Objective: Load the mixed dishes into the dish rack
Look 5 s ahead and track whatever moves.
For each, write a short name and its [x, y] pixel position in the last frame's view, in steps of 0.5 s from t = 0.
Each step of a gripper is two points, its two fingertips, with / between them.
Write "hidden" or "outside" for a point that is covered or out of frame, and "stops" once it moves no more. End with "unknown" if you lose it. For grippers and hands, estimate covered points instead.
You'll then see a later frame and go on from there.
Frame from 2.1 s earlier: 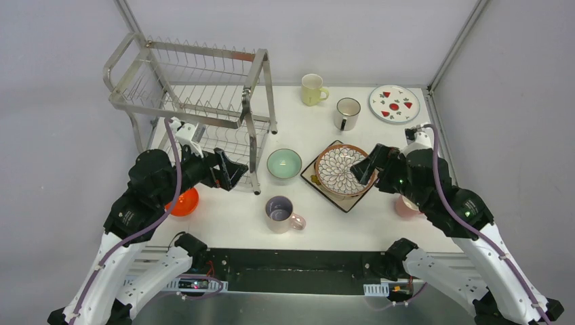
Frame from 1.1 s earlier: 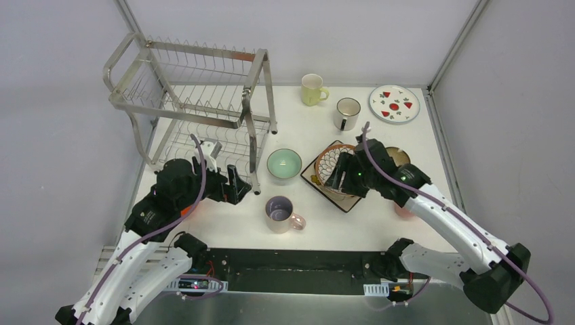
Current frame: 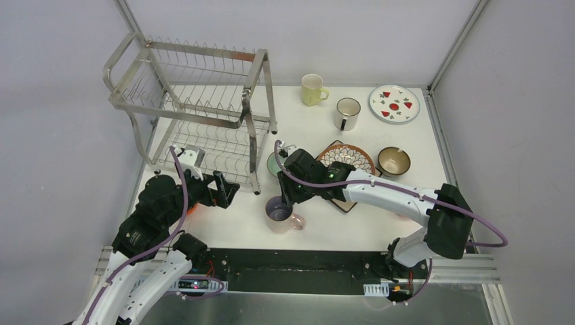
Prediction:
robot's right gripper: [283, 200]/[293, 195] [287, 200]/[294, 197] [288, 200]/[296, 197] [313, 180]/[322, 180] [366, 182]/[374, 188] [366, 183]/[371, 190] [363, 185]/[366, 189] [360, 184]/[363, 188] [360, 184]/[362, 188] [361, 184]/[361, 184] [362, 191]/[362, 191]

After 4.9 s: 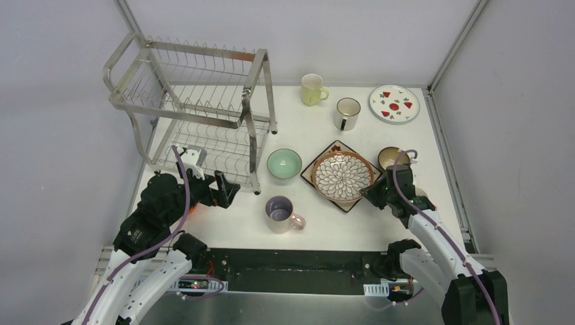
petal-patterned plate with brown rim: [342, 176] [343, 168] [340, 156] [336, 151] [336, 154] [339, 156] [340, 155] [335, 156] [328, 146] [325, 111] [308, 70]
robot's left gripper: [215, 176]/[239, 184] [212, 165]/[237, 175] [223, 148]/[245, 154] [250, 148]/[267, 149] [281, 159]/[296, 161] [296, 151]/[311, 153] [309, 147]/[316, 148] [311, 147]/[312, 147] [299, 141]/[300, 141] [302, 101]/[303, 101] [281, 56]/[282, 56]
robot's right gripper: [362, 190]/[362, 190] [363, 182]/[363, 182] [366, 169]/[366, 169] [358, 167]/[358, 167] [360, 170]/[360, 170] [363, 172]/[363, 172] [364, 170]/[364, 170] [363, 171]/[364, 173] [361, 167]/[371, 180] [362, 172]/[373, 186] [369, 173]/[382, 188]

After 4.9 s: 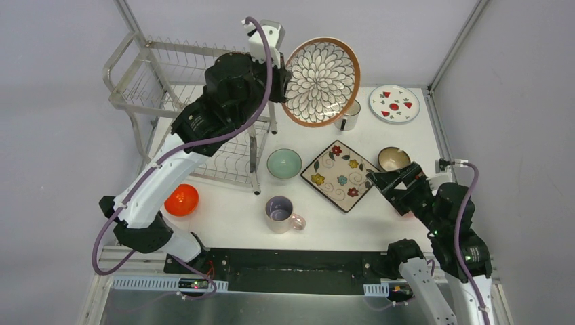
petal-patterned plate with brown rim: [321, 82] [273, 38] [225, 9] hidden hidden hidden [168, 53] [166, 57] stops
robot's left gripper: [289, 69]/[290, 69] [246, 15]/[247, 15] outside [158, 0]/[159, 1] [131, 16]/[132, 16] [137, 32]/[138, 32] [141, 42]/[142, 42] [135, 46]/[142, 48] [127, 47]/[158, 54] [131, 60]/[174, 65] [173, 106]/[208, 117]

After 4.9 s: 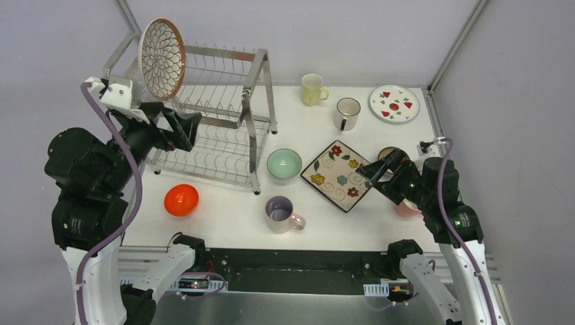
robot's left gripper: [165, 101]/[201, 111] [217, 148]/[239, 158] [239, 171]/[256, 176] [241, 170]/[258, 178] [232, 177]/[252, 185] [229, 175]/[249, 183] stops
robot's right gripper: [358, 169]/[375, 183] [364, 165]/[381, 180] [364, 159]/[381, 176] [370, 126]/[389, 144] [390, 114]/[406, 133] [410, 127]/[414, 138] [408, 120]/[409, 129] [409, 113]/[409, 121] [403, 114]/[403, 121] [394, 114]/[394, 120] [394, 117]/[394, 119]

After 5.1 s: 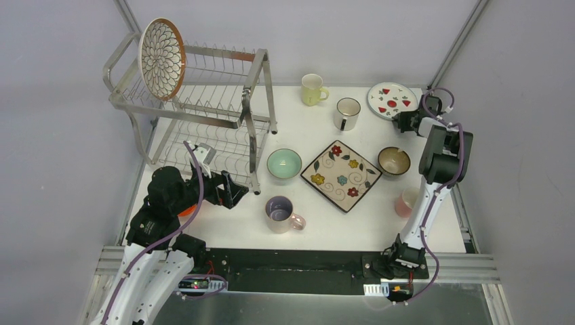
white watermelon-patterned plate: [393, 101] [396, 114] [402, 119] [408, 116] [408, 112] [393, 115] [365, 130] [354, 137] stops
robot's left gripper: [228, 177]/[248, 187] [227, 177]/[248, 187] [227, 177]/[248, 187] [227, 177]/[248, 187] [227, 178]/[248, 187] [228, 160]/[247, 173] [233, 132]/[251, 140] [275, 130]/[292, 138] [304, 130]/[324, 138] [305, 121]/[326, 125] [306, 123]/[328, 125]
robot's right gripper: [394, 118]/[394, 119] [401, 132]/[401, 133] [410, 134]/[410, 135] [417, 130]/[417, 131] [420, 130]/[420, 131] [407, 134]/[407, 135] [381, 150]/[381, 151] [371, 160]/[371, 161] [372, 162]/[372, 163] [373, 164]/[373, 164] [374, 157]/[374, 158]

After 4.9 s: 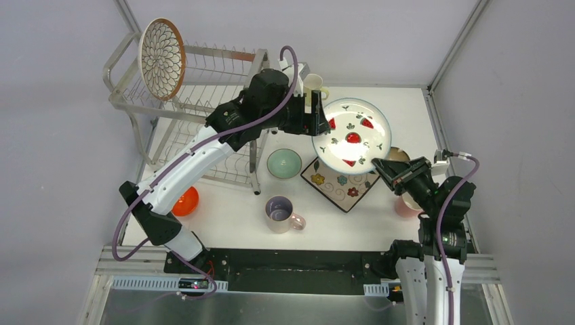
white watermelon-patterned plate: [351, 136] [349, 133] [351, 133] [351, 135] [350, 138] [349, 120] [340, 86] [312, 56] [280, 27] [240, 13] [216, 10]
robot's left gripper: [307, 123]/[329, 126] [308, 126]/[326, 125] [323, 127]/[324, 127] [324, 129]/[325, 129] [323, 131]/[324, 131] [320, 117]/[321, 117] [311, 84]/[312, 84] [277, 52]/[278, 52] [248, 26]/[249, 26] [211, 13]/[212, 13] [180, 10]/[182, 10]
robot's right gripper: [374, 159]/[374, 160] [373, 154]/[373, 154] [371, 157]/[371, 158] [372, 163]/[372, 166] [373, 159]/[375, 169] [376, 154]/[379, 167] stops

